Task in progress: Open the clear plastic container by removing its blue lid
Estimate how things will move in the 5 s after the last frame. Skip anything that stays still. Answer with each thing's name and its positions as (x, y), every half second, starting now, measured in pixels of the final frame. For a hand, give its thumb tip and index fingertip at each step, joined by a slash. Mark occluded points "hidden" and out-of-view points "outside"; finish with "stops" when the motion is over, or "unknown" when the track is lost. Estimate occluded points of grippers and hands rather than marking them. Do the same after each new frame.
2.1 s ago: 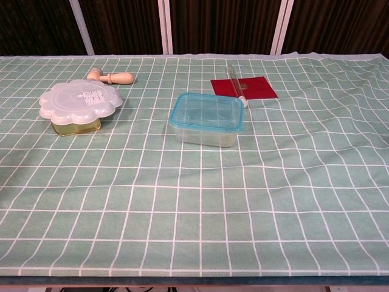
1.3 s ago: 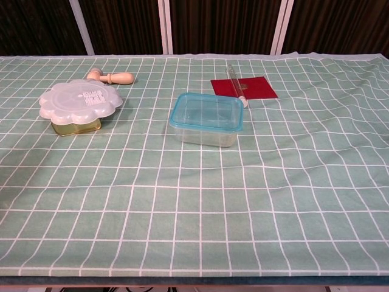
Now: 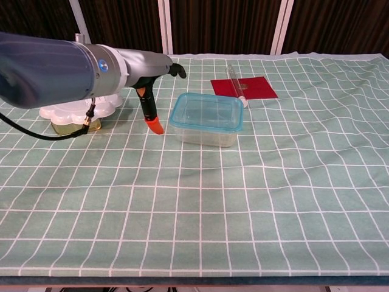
blue plastic lid: (207, 112) (207, 112) (208, 112) (216, 113) (234, 122) (249, 139) (259, 149) (264, 154) stops
clear plastic container: (207, 122) (207, 122) (207, 122) (215, 122) (232, 132) (247, 149) (257, 159) (262, 164) (264, 168) stops
left robot hand: (162, 133)/(184, 77) (179, 137)/(198, 85) (195, 141)/(212, 93) (207, 144)/(226, 100) (220, 152)/(249, 108) (232, 169)/(266, 124) (242, 179)/(276, 132) (247, 185)/(281, 137) (248, 189)/(283, 139) stops
right robot hand: outside outside outside outside outside (344, 181)/(331, 99) (317, 187)/(307, 106) (295, 191)/(292, 113) (291, 189)/(292, 114) (292, 186)/(295, 110) (289, 179)/(297, 104)

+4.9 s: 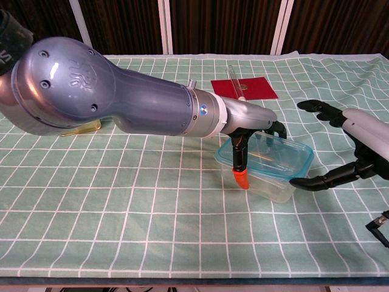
blue plastic lid: (266, 155) (264, 154) (264, 155) (262, 151) (266, 151) (271, 141) (270, 138) (282, 134) (291, 132) (305, 125) (308, 130)
clear plastic container: (264, 168) (264, 168) (263, 168) (261, 166) (266, 169) (271, 159) (267, 160) (265, 170) (253, 172) (249, 173) (249, 173)
left robot hand: (247, 188)/(283, 140) (245, 188)/(282, 140) (246, 190)/(283, 139) (243, 190)/(281, 140) (247, 193)/(285, 139) (252, 183)/(289, 127) (245, 179)/(286, 125) (229, 171)/(274, 118) (206, 144)/(249, 89) (171, 118)/(214, 59) (124, 97)/(165, 32)
right robot hand: (290, 181)/(298, 105) (286, 176)/(296, 100) (287, 179)/(295, 100) (282, 173)/(293, 95) (285, 168)/(295, 89) (287, 161)/(294, 105) (292, 155)/(294, 135) (294, 139)/(305, 134) (301, 112)/(311, 110) (317, 97)/(323, 94) (342, 93)/(350, 69)

